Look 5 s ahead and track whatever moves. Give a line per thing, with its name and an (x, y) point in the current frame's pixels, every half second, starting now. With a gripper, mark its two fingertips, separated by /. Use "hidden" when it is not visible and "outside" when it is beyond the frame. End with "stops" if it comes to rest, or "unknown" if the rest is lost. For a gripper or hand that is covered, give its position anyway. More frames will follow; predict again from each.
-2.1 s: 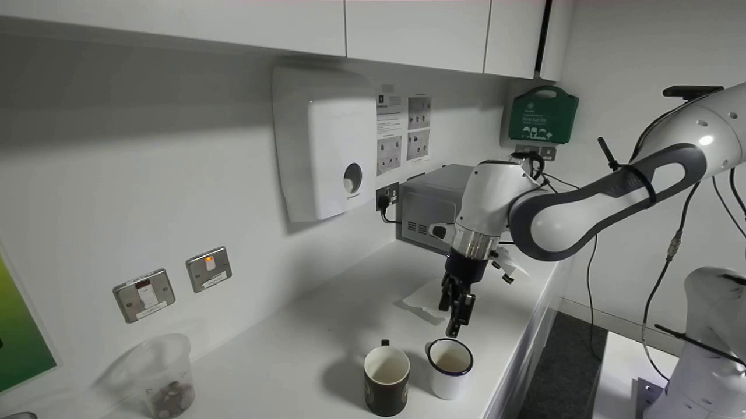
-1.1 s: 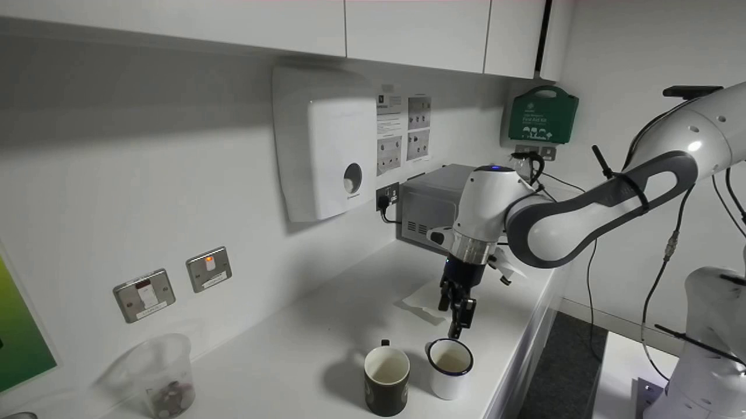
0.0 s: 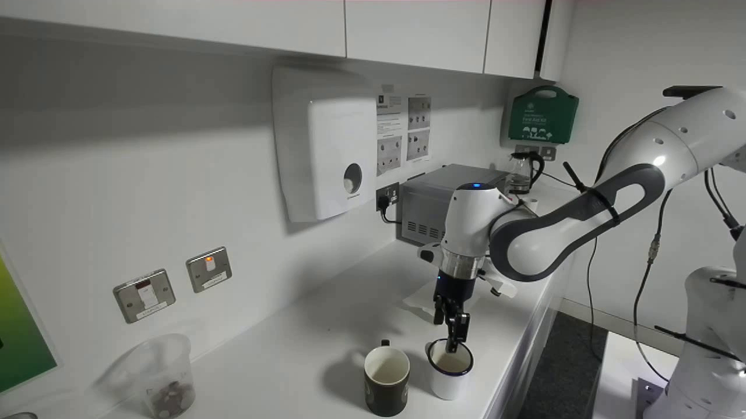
white mug with dark rim: (449, 368) (449, 368) (447, 366) (444, 364) (443, 363) (443, 348) (443, 328) (441, 309) (441, 292) stops
gripper: (437, 324)/(448, 350) (433, 327)/(443, 353) (433, 336)/(438, 351) (435, 344)/(436, 347) (435, 345)/(436, 347) (435, 332)/(436, 334) (436, 307)/(436, 309) (435, 288)/(436, 290) (439, 278)/(439, 280) (443, 276)/(443, 277) (446, 280)/(446, 281)

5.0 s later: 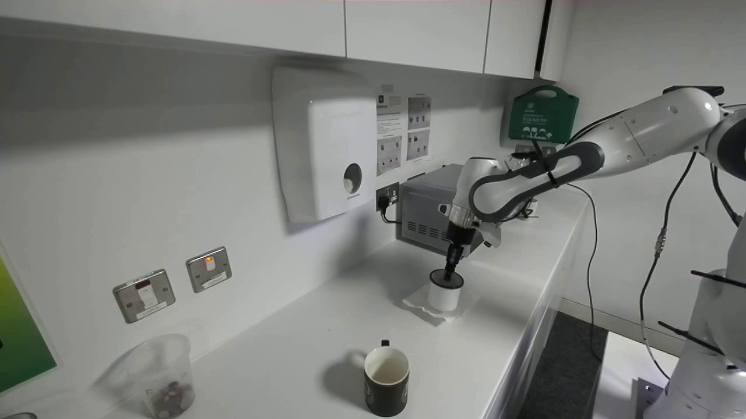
gripper: (446, 280)/(446, 281) (440, 275)/(439, 276) (443, 277)/(442, 278) (445, 276)/(444, 277) (445, 278)/(444, 281) (448, 274)/(442, 284) (448, 257)/(440, 271) (447, 238)/(439, 252) (435, 232)/(428, 247) (430, 237)/(424, 254) (430, 237)/(424, 254)

